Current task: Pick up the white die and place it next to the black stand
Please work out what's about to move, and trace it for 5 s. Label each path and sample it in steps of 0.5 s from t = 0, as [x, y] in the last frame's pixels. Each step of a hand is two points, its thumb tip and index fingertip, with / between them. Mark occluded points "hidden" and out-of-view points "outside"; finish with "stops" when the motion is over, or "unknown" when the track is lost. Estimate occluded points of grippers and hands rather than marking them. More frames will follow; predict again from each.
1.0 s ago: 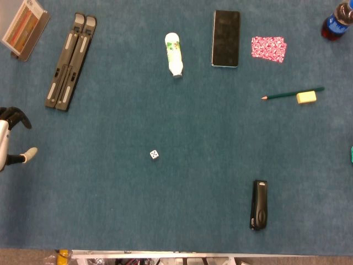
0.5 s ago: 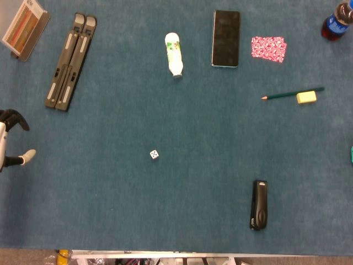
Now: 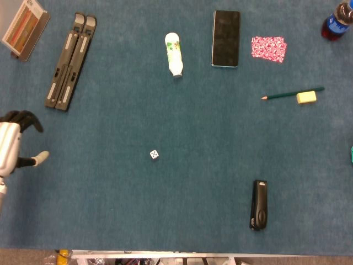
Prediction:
white and black robot hand: [47, 153]/[42, 131] [91, 156]/[91, 131] [121, 158]/[124, 134] [133, 161]/[134, 140] [137, 162]/[138, 141] [141, 161]/[144, 142] [147, 164]/[149, 146] [150, 167]/[151, 150] [153, 161]/[153, 151] [155, 158]/[155, 152] [158, 160]/[157, 152]

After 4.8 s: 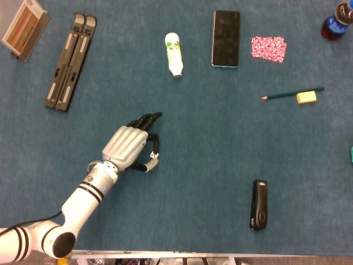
white die: [154, 155] [154, 155] [154, 155] [154, 156] [151, 152] [129, 133] [94, 118] [105, 104] [104, 79] [97, 75] [95, 76]
white and black robot hand: [157, 160]/[156, 153] [159, 161]/[158, 152] [157, 160]/[157, 152] [155, 160]/[156, 152] [152, 156]/[153, 148] [131, 138]/[131, 130] [97, 122]/[94, 114] [96, 121]/[87, 97] [89, 121]/[81, 88] [66, 127]/[62, 98] [49, 126]/[45, 100]

